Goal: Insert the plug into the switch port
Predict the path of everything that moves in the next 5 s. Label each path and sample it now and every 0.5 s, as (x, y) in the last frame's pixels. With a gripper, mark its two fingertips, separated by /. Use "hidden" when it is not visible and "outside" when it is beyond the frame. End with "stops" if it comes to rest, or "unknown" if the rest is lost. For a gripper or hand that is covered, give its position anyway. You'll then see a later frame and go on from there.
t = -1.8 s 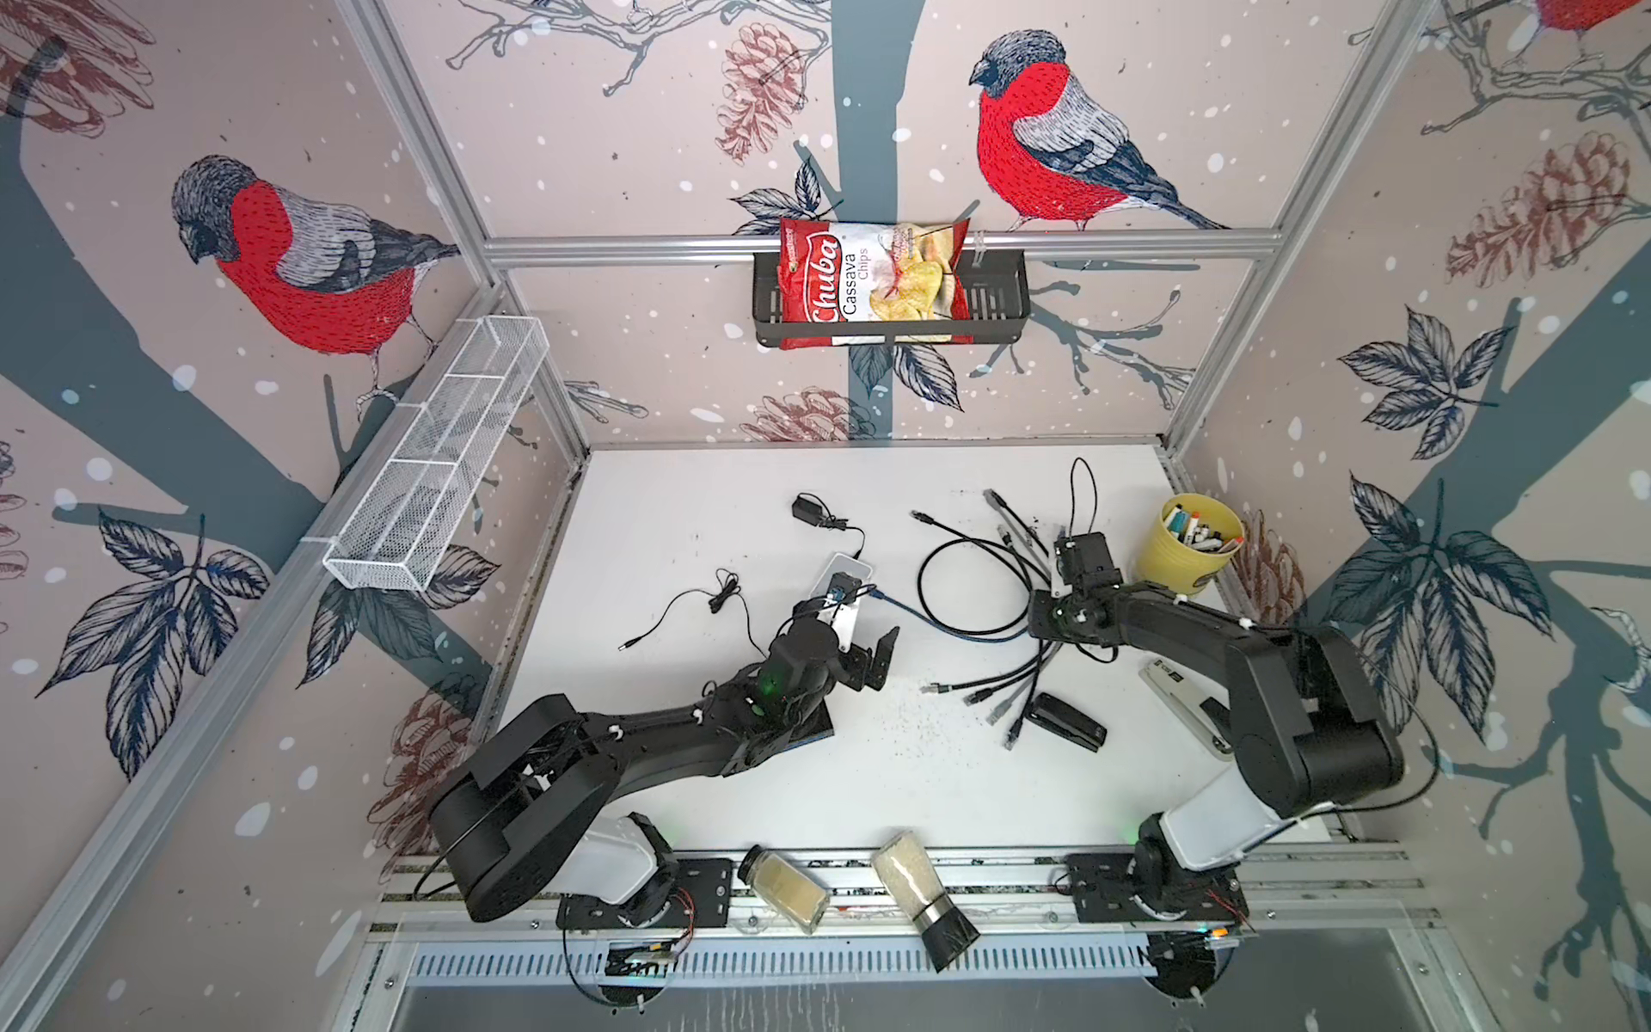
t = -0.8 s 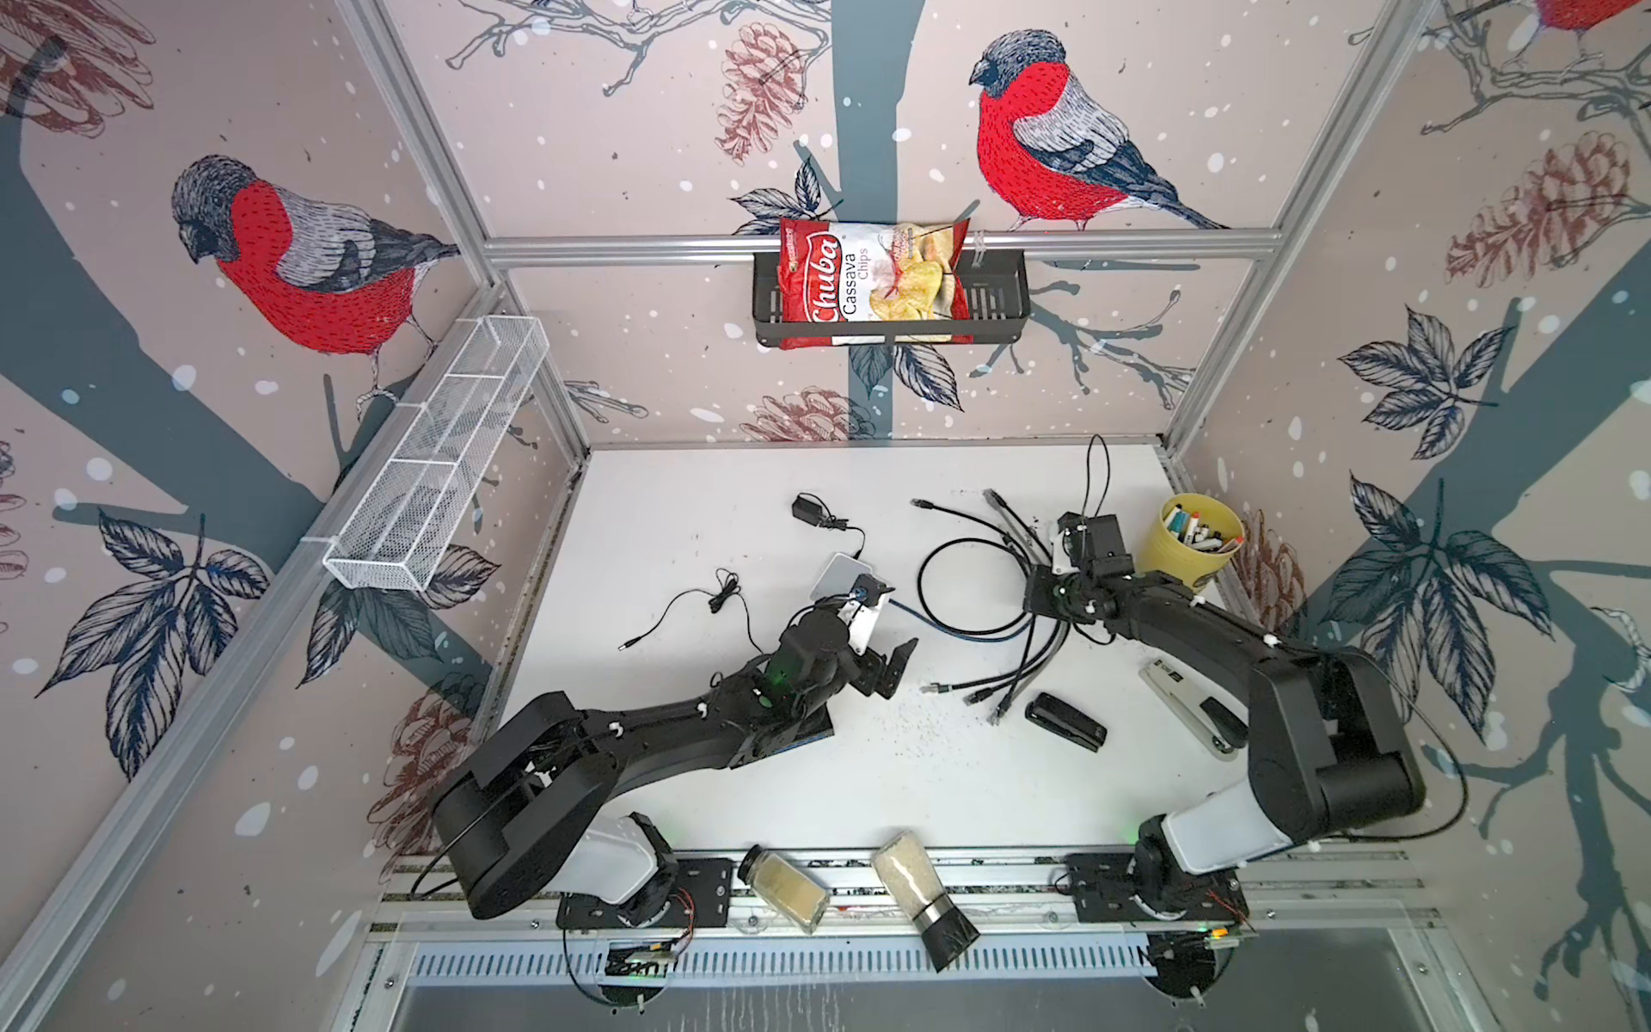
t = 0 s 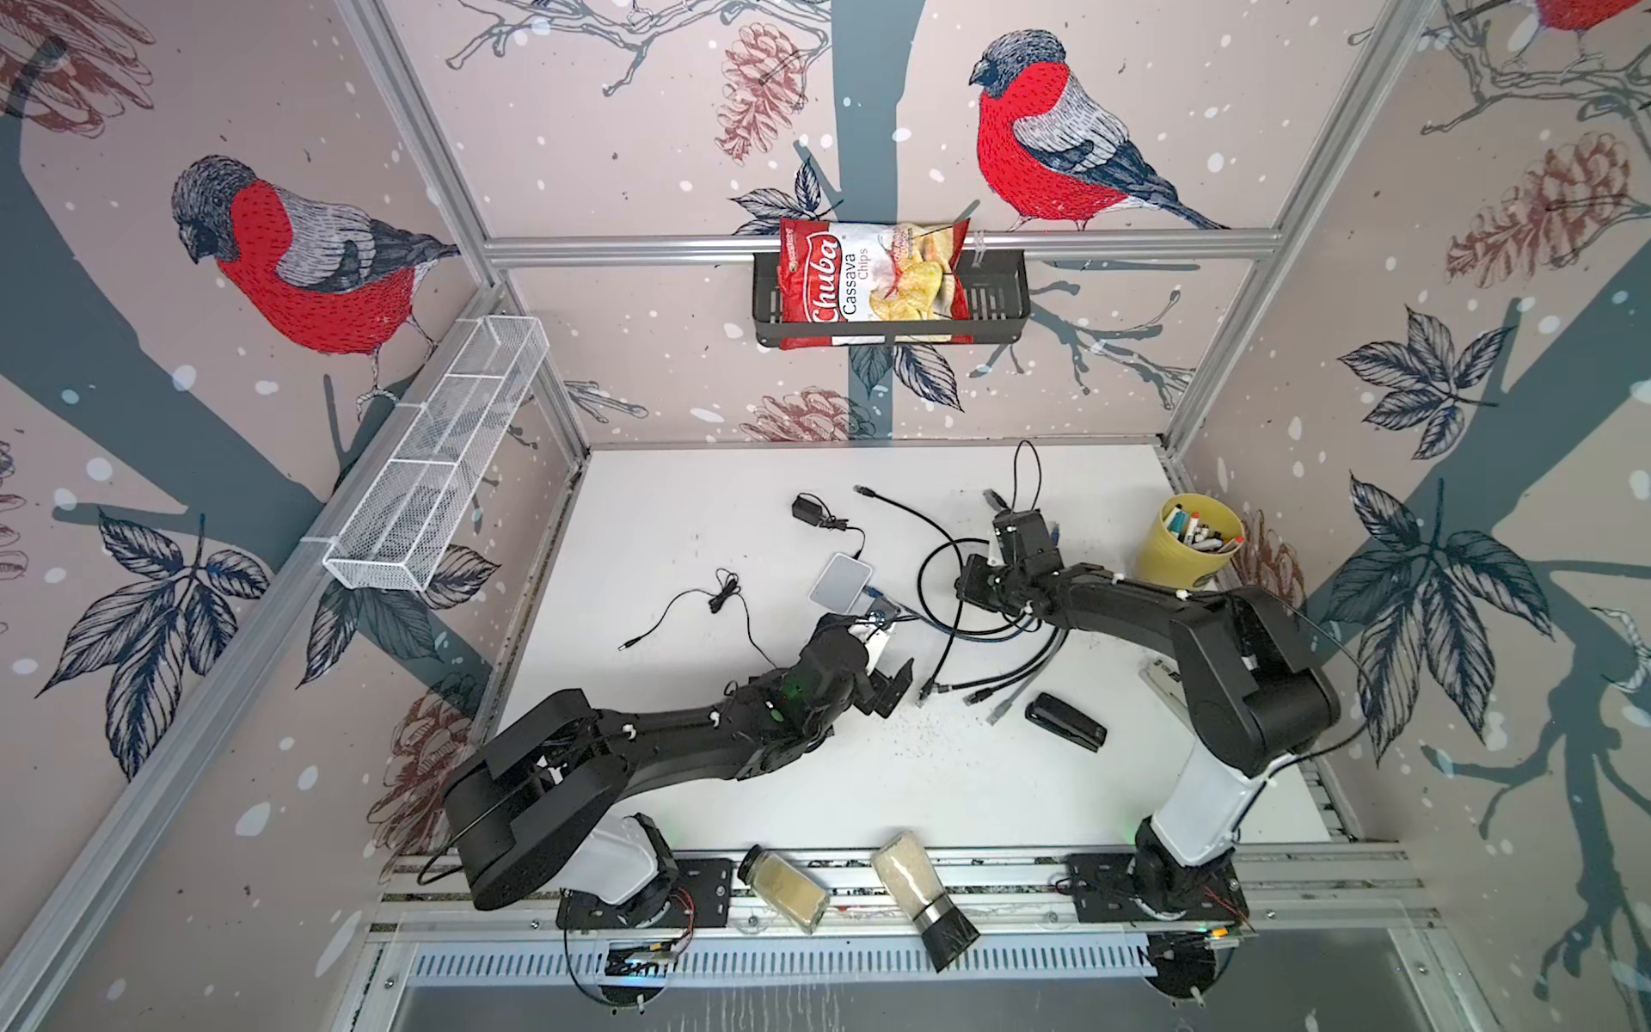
black ethernet cable: (936, 573) (932, 575) (927, 577) (926, 578) (926, 578) (924, 574) (924, 573) (938, 577) (956, 582) (973, 586) (991, 591)
robot's left gripper: (857, 619)/(909, 659) (834, 621)/(888, 658) (811, 616)/(870, 644) (802, 620)/(862, 647) (796, 622)/(856, 648) (792, 621)/(852, 647) (792, 620)/(852, 646) (789, 621)/(849, 647) (786, 621)/(845, 648) (813, 601)/(863, 648) (850, 611)/(872, 669)
robot's right gripper: (957, 583)/(961, 585) (935, 562)/(944, 561) (946, 571)/(954, 561) (949, 626)/(950, 612) (945, 658)/(943, 645) (936, 655)/(933, 641) (925, 655)/(921, 642) (911, 659)/(908, 652) (915, 628)/(914, 625) (934, 630)/(934, 628) (937, 638)/(937, 635)

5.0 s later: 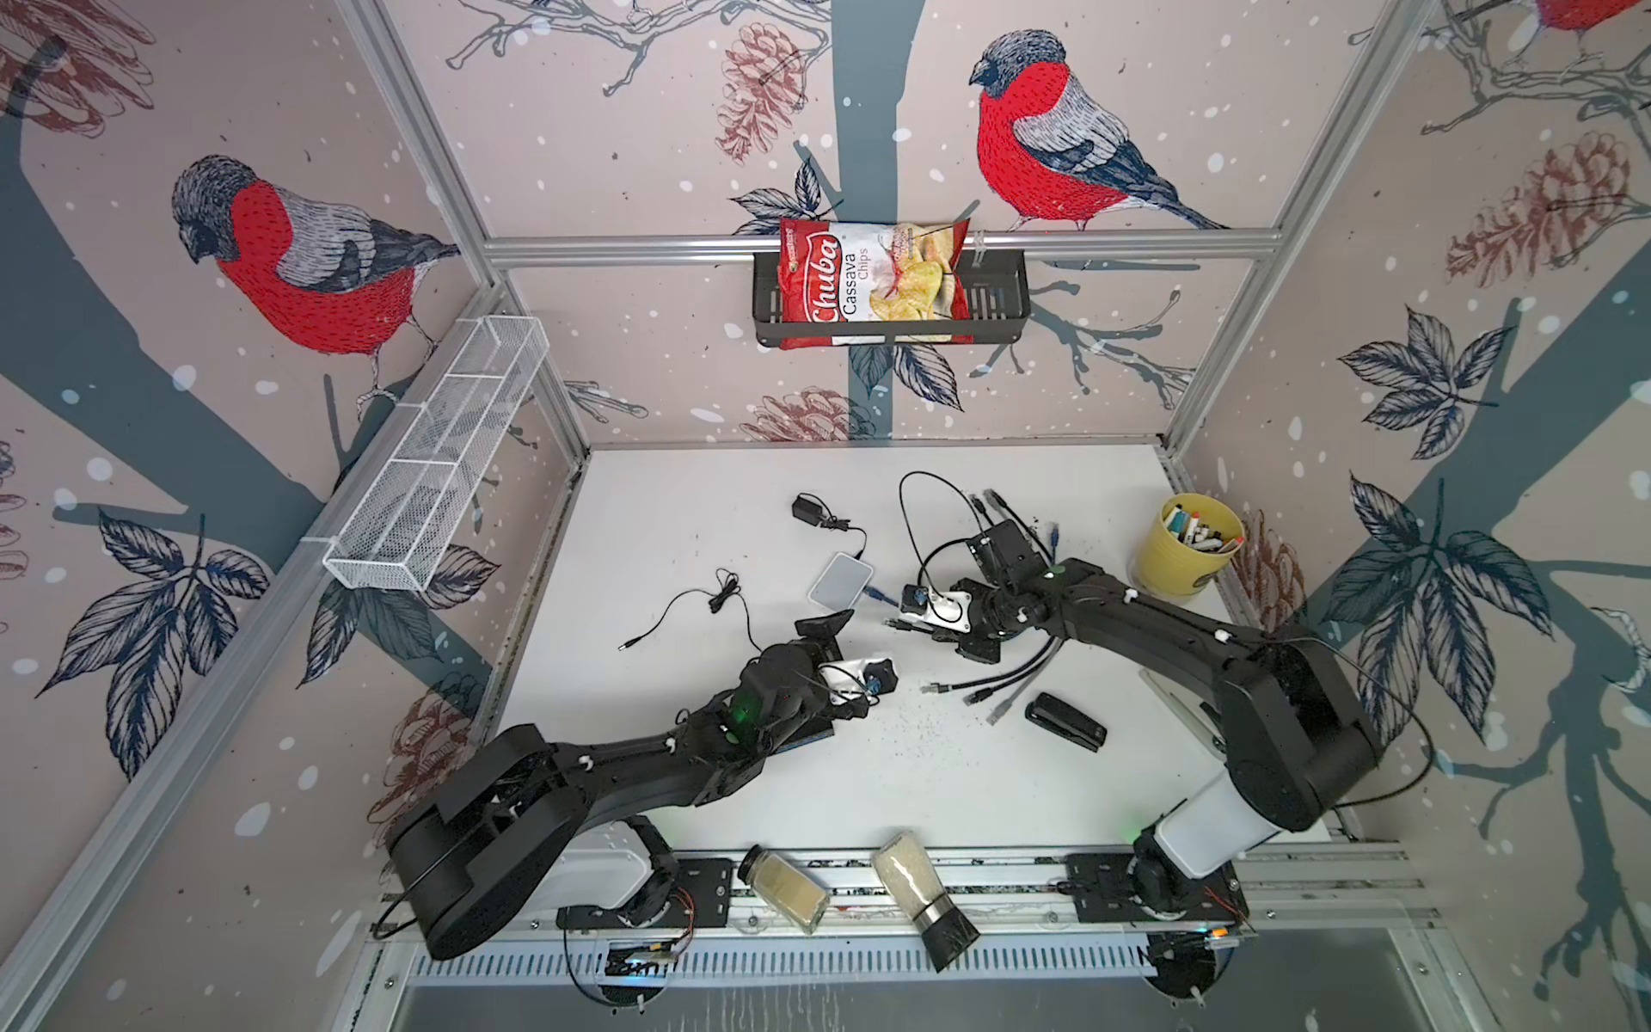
robot's left gripper: (850, 611)/(872, 669) (883, 605)/(893, 649) (891, 619)/(896, 642) (894, 629)/(895, 637) (906, 638)/(907, 646) (901, 627)/(903, 635) (901, 635)/(902, 644) (903, 644)/(904, 652) (903, 644)/(904, 653) (904, 642)/(904, 651) (870, 565)/(901, 619)

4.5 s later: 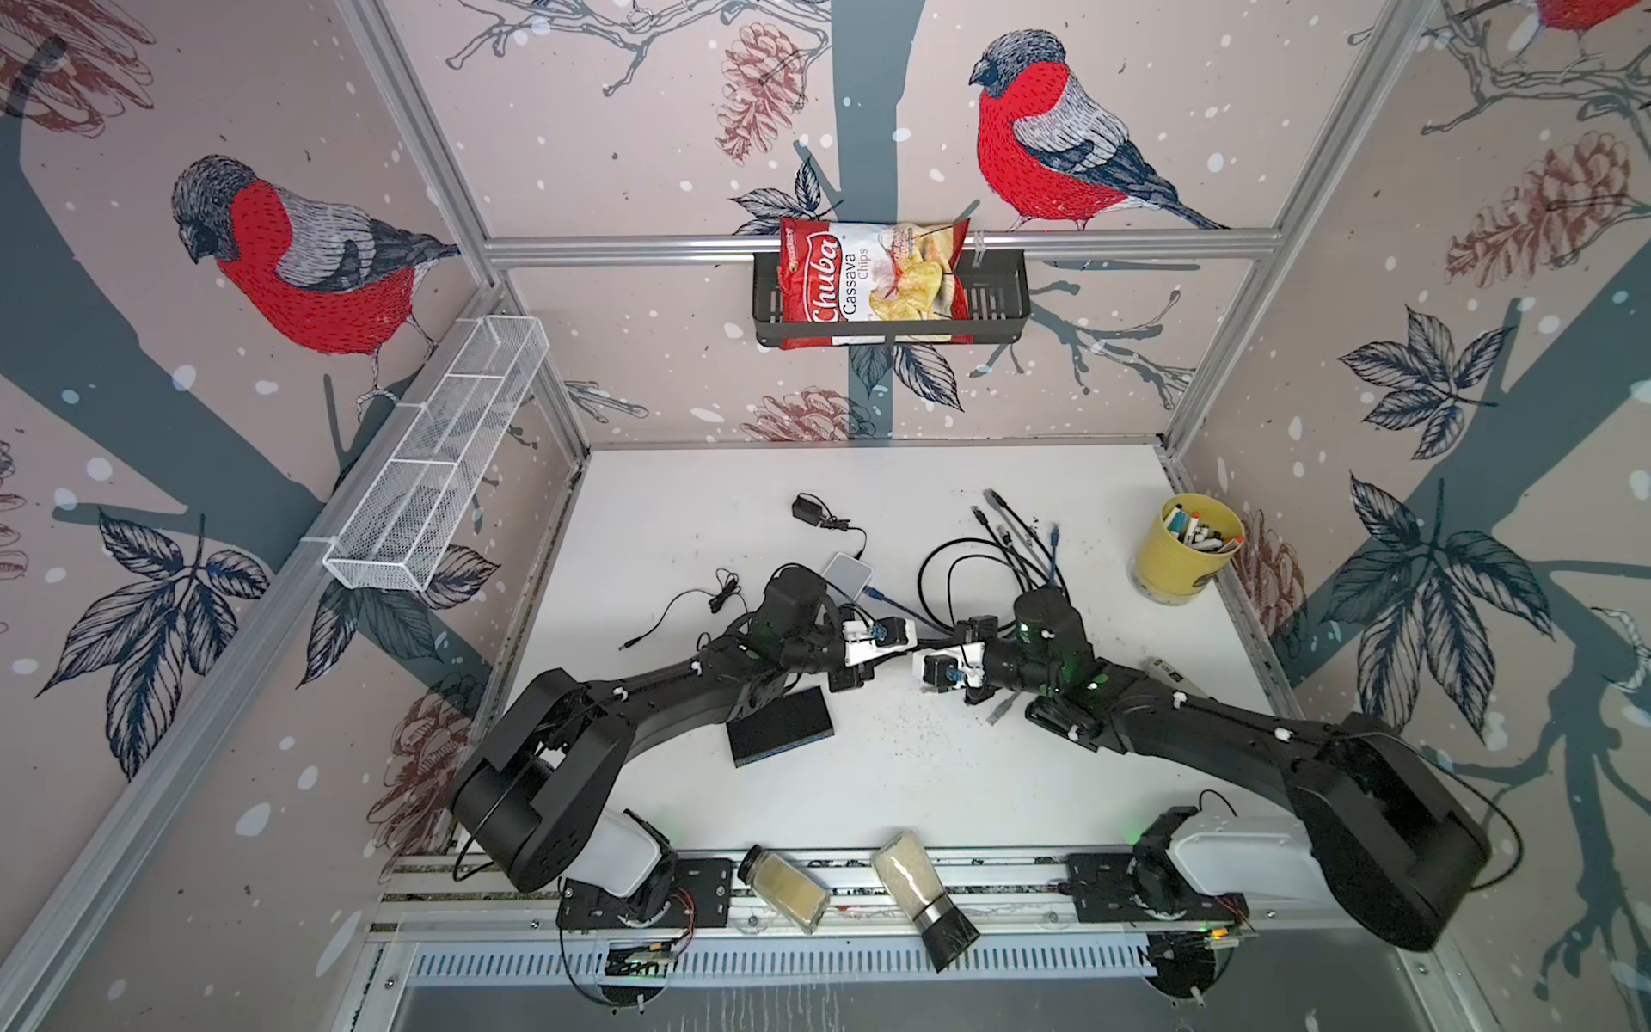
robot's left gripper: (904, 642)/(905, 651) (875, 576)/(901, 629) (809, 536)/(858, 559) (820, 561)/(854, 568) (826, 577)/(856, 582) (831, 580)/(861, 586) stops
robot's right gripper: (916, 647)/(917, 645) (915, 639)/(916, 635) (896, 610)/(898, 606) (885, 621)/(887, 618) stops

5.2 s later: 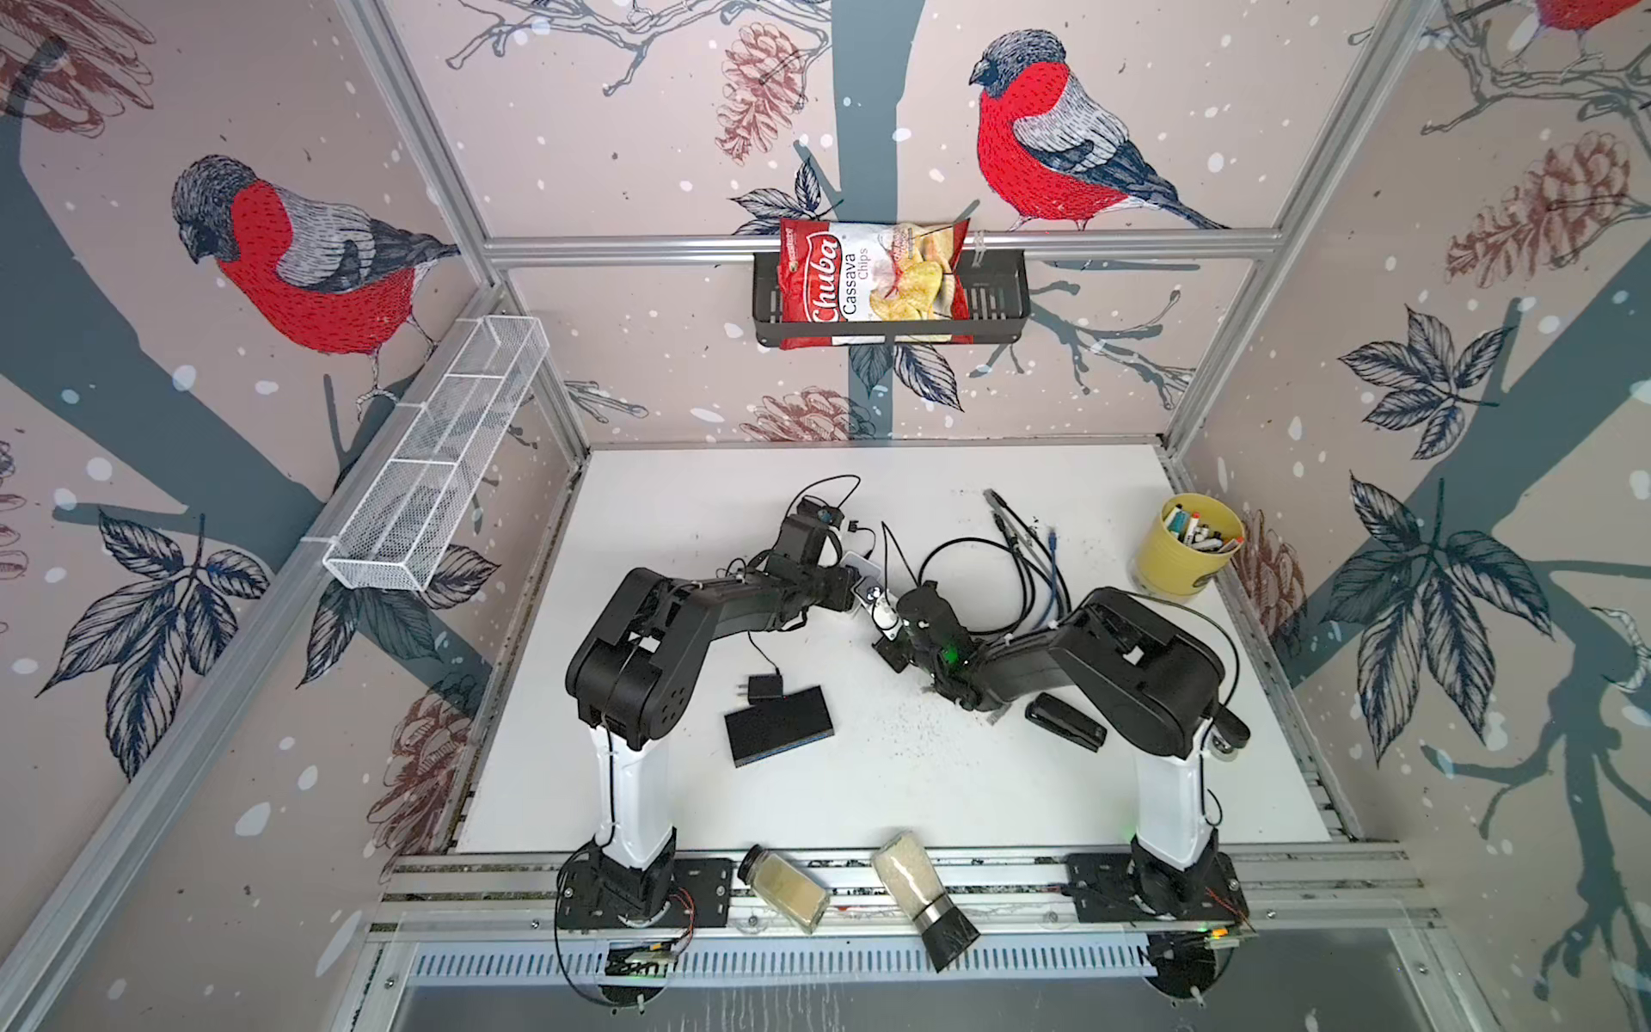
small white network switch: (838, 588) (838, 591) (838, 595) (843, 596) (851, 598) (854, 599) (844, 586) (818, 548) stops
black ethernet cable: (985, 599) (984, 602) (983, 604) (984, 605) (987, 606) (988, 606) (984, 598) (970, 567) stops
blue ethernet cable: (988, 609) (988, 609) (988, 609) (988, 609) (990, 610) (991, 611) (987, 603) (969, 568) stops
black power adapter with short cord: (815, 513) (815, 513) (815, 513) (815, 513) (815, 513) (815, 513) (813, 511) (782, 505) stops
looped black cable: (980, 606) (980, 606) (980, 606) (980, 606) (980, 606) (980, 606) (980, 606) (974, 571) (973, 561) stops
robot's left gripper: (835, 579)/(863, 586) (825, 586)/(854, 592) (827, 593)/(856, 599) (823, 582)/(860, 590) (833, 578)/(884, 597) (814, 584)/(867, 603) (824, 583)/(863, 596) (790, 548)/(830, 550) (784, 538)/(837, 541) (763, 524)/(822, 522) (725, 587)/(784, 571)
robot's right gripper: (875, 614)/(878, 610) (871, 615)/(876, 610) (881, 587)/(886, 582) (917, 553)/(924, 547) (959, 539)/(973, 532) (969, 551)/(984, 543) (971, 553)/(986, 545) (970, 556)/(985, 548) (969, 557)/(984, 549) (945, 555)/(1007, 528) (940, 551)/(1001, 538)

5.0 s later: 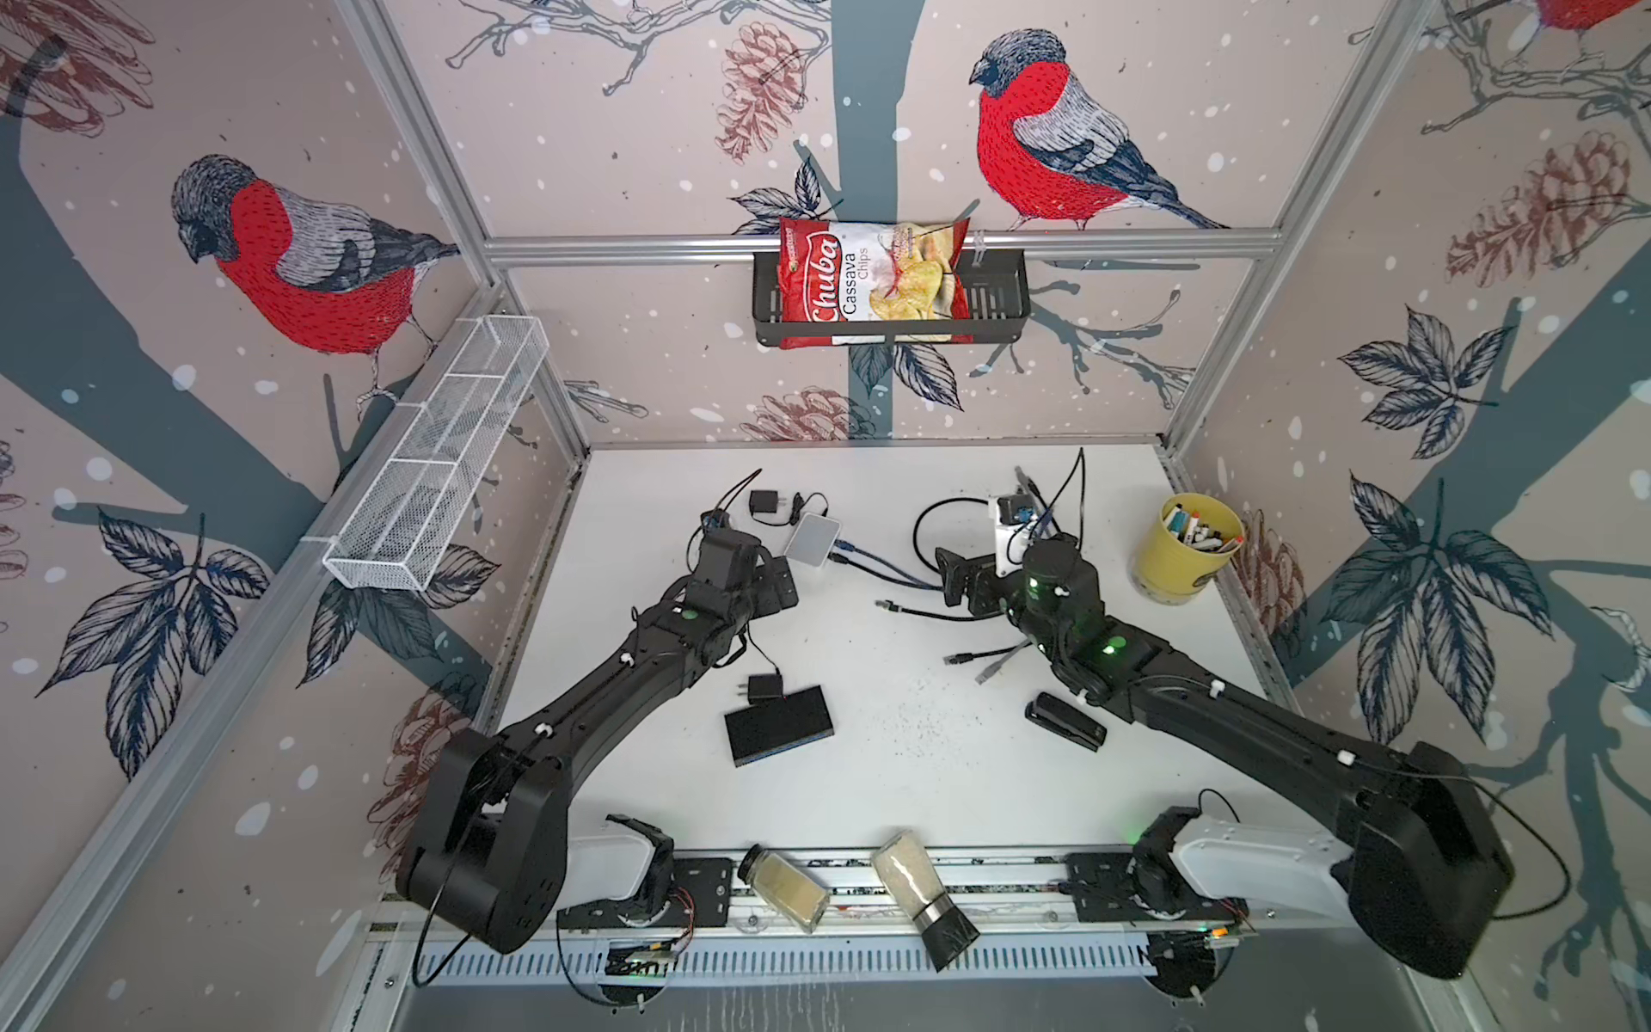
black power adapter with long thin cord: (733, 640) (733, 640) (733, 640) (733, 640) (736, 639) (754, 638) (783, 642) (805, 647) stops
robot's left gripper: (725, 587)/(784, 571) (647, 634)/(699, 603) (648, 609)/(693, 596) (649, 611)/(684, 606) (672, 600)/(675, 600) (708, 591)/(711, 591) (803, 588)/(805, 588) (868, 597)/(871, 597) (835, 580)/(886, 590) (755, 595)/(814, 589) (715, 616)/(775, 602)
robot's right gripper: (940, 551)/(1001, 538) (923, 573)/(979, 556) (916, 588)/(970, 567) (914, 589)/(967, 567) (913, 589)/(966, 567) (912, 595)/(965, 573) (927, 586)/(983, 568) (942, 589)/(1000, 569) (917, 578)/(968, 542) (887, 585)/(913, 536) (837, 572)/(848, 542)

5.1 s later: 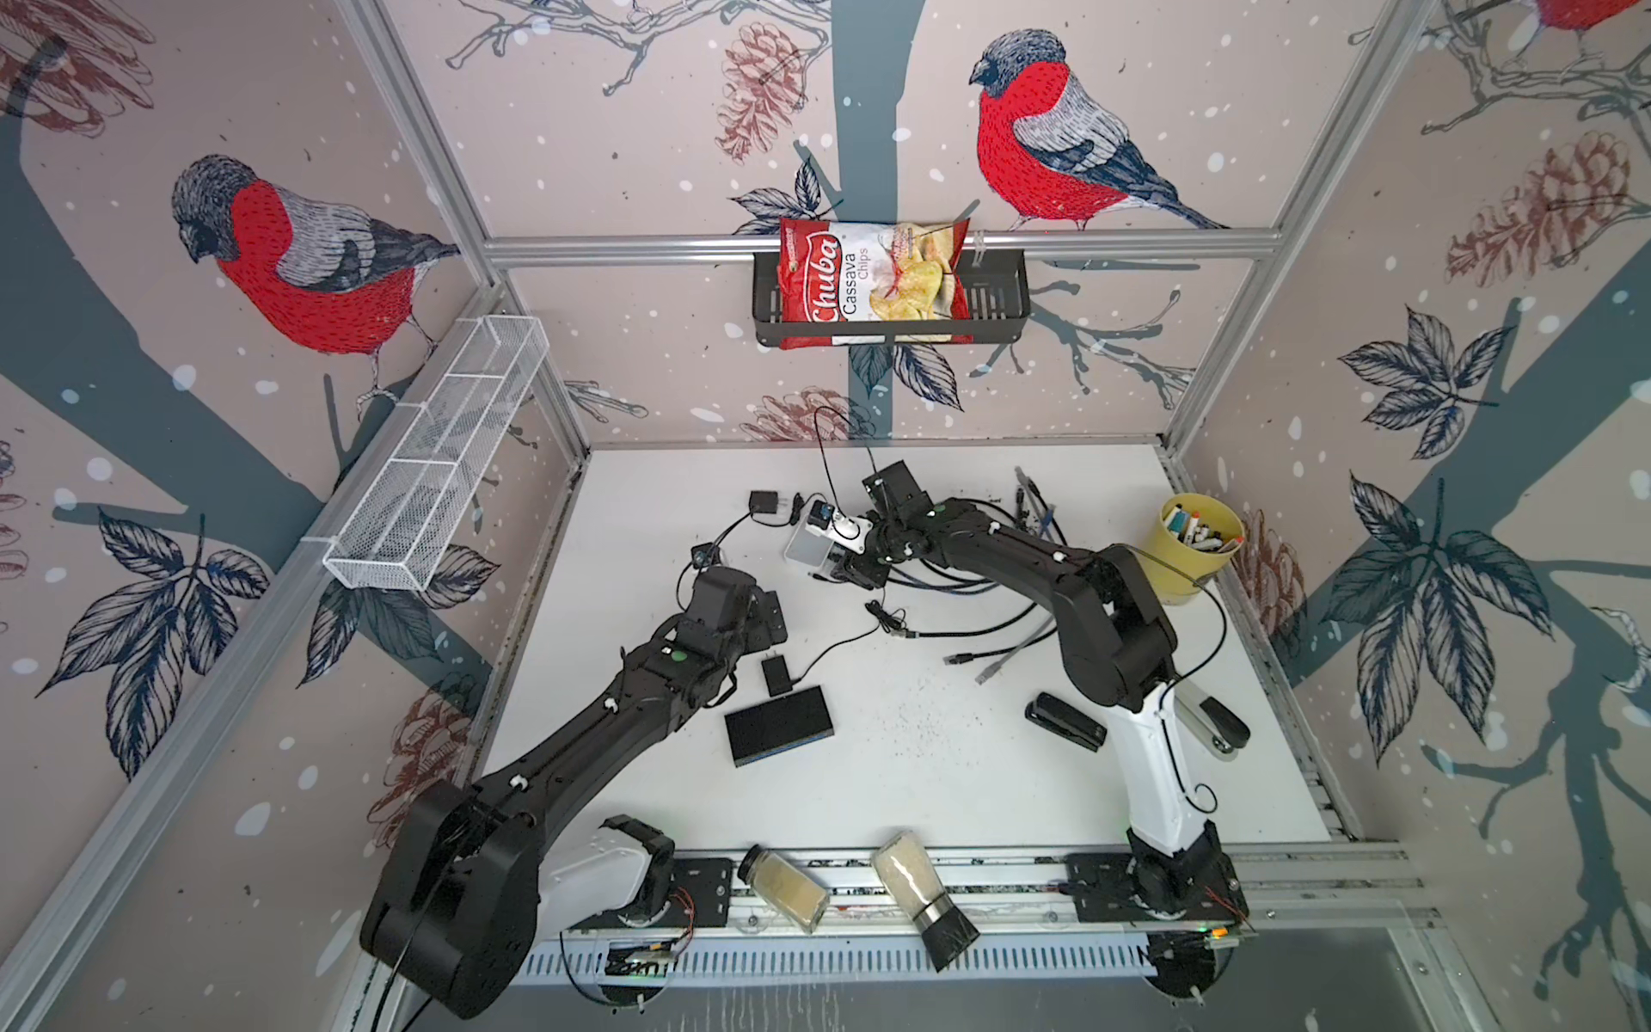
robot's left gripper: (711, 619)/(772, 604) (708, 625)/(769, 610) (705, 628)/(766, 614) (705, 628)/(766, 615) (707, 629)/(768, 618) (720, 625)/(780, 624) (764, 615)/(821, 636) (772, 580)/(825, 621) (763, 633)/(800, 688) (762, 673)/(791, 733) (760, 688)/(786, 747)
robot's right gripper: (833, 575)/(843, 547) (824, 587)/(833, 568) (817, 584)/(824, 570) (814, 583)/(816, 577) (837, 594)/(838, 591) (867, 624)/(867, 622) (881, 630)/(882, 628) (889, 643)/(890, 641) (891, 642)/(891, 640) (885, 641)/(886, 639) (877, 642)/(878, 640)

